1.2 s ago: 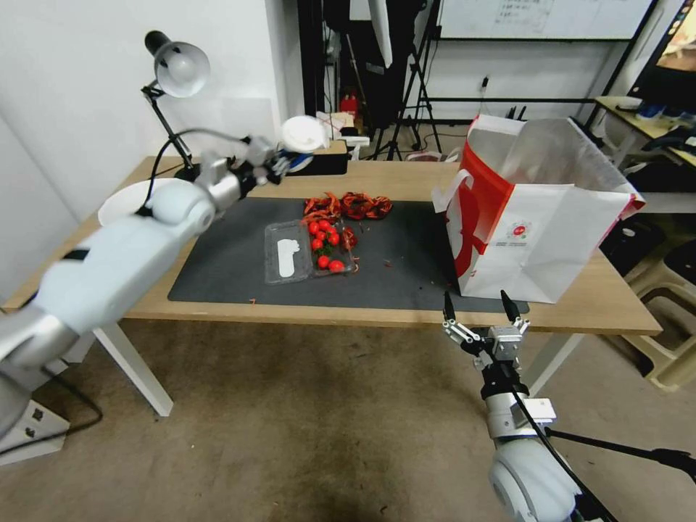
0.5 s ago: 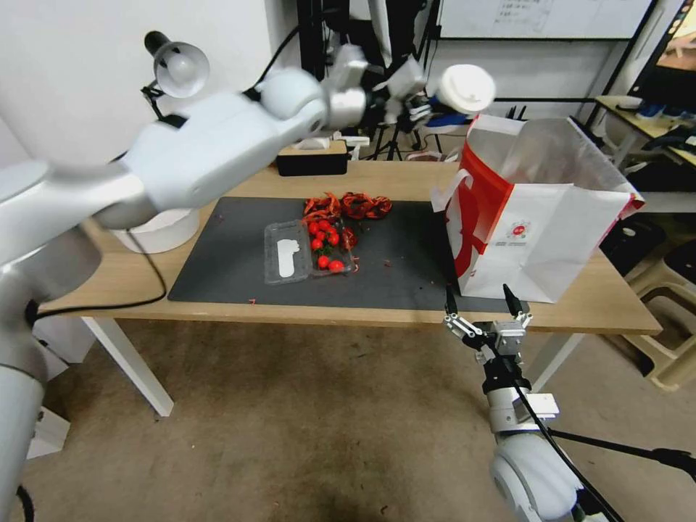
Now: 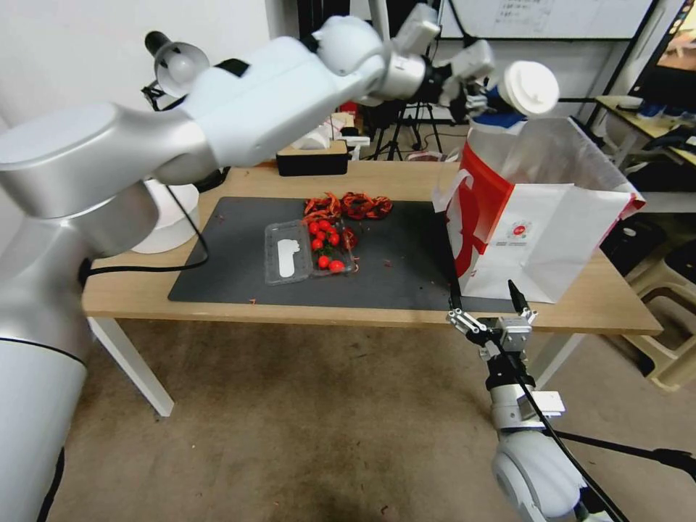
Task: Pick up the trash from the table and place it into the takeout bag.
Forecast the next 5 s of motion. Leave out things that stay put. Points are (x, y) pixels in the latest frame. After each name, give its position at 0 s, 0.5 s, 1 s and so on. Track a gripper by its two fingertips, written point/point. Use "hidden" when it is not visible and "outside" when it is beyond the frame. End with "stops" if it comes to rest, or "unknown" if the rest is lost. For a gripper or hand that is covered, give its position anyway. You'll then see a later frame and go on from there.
blue cup with white lid: (519, 95) (523, 114) (526, 138) hidden hidden hidden hidden hidden hidden hidden hidden
robot's left gripper: (515, 111)/(515, 111) (530, 140)/(530, 141) (516, 131)/(518, 143) (523, 73)/(536, 113) (412, 37)/(457, 53) (331, 98)/(373, 103) (271, 142)/(310, 147) (237, 191)/(279, 198) (220, 237)/(264, 244) (212, 265)/(258, 269) (192, 278)/(240, 281)
robot's right gripper: (508, 282)/(453, 283) (508, 281)/(452, 282) (508, 282)/(453, 283) (511, 283)/(455, 283) (510, 283)/(454, 283) (510, 283)/(453, 284) (503, 286)/(447, 287) (503, 290)/(446, 292) (503, 292)/(447, 294) (506, 294)/(449, 295) (506, 298)/(449, 299)

